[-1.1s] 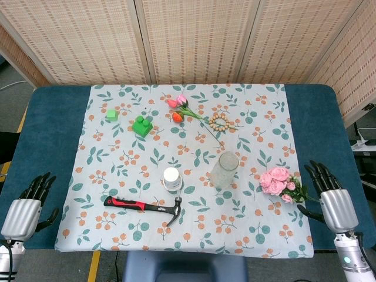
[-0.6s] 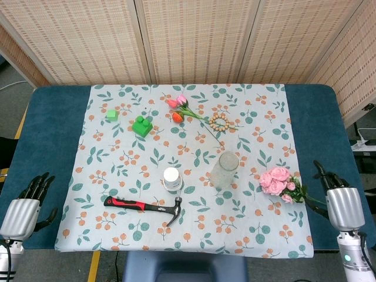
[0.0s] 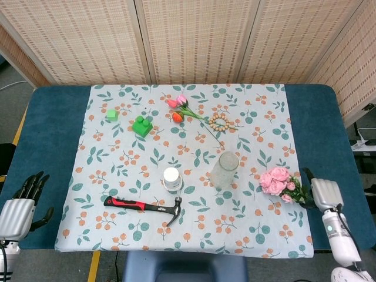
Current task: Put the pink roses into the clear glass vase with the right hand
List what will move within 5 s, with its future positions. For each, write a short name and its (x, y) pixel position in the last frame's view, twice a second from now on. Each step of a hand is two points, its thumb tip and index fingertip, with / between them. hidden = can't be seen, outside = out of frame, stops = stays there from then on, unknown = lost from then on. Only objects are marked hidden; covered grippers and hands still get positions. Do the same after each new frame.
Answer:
pink rose bouquet: (283, 184) (274, 181) (273, 175) (268, 162) (242, 153) (222, 144) (216, 141) (209, 135) (208, 129) (207, 130) (202, 137)
right robot hand: (300, 204)/(304, 169) (281, 197)/(282, 166) (278, 190)/(282, 167) (272, 180)/(278, 158) (251, 175)/(258, 148) (232, 169)/(241, 140) (224, 165)/(233, 136) (217, 160)/(226, 131) (212, 153)/(223, 127) (212, 153)/(222, 124) (215, 160)/(219, 125)

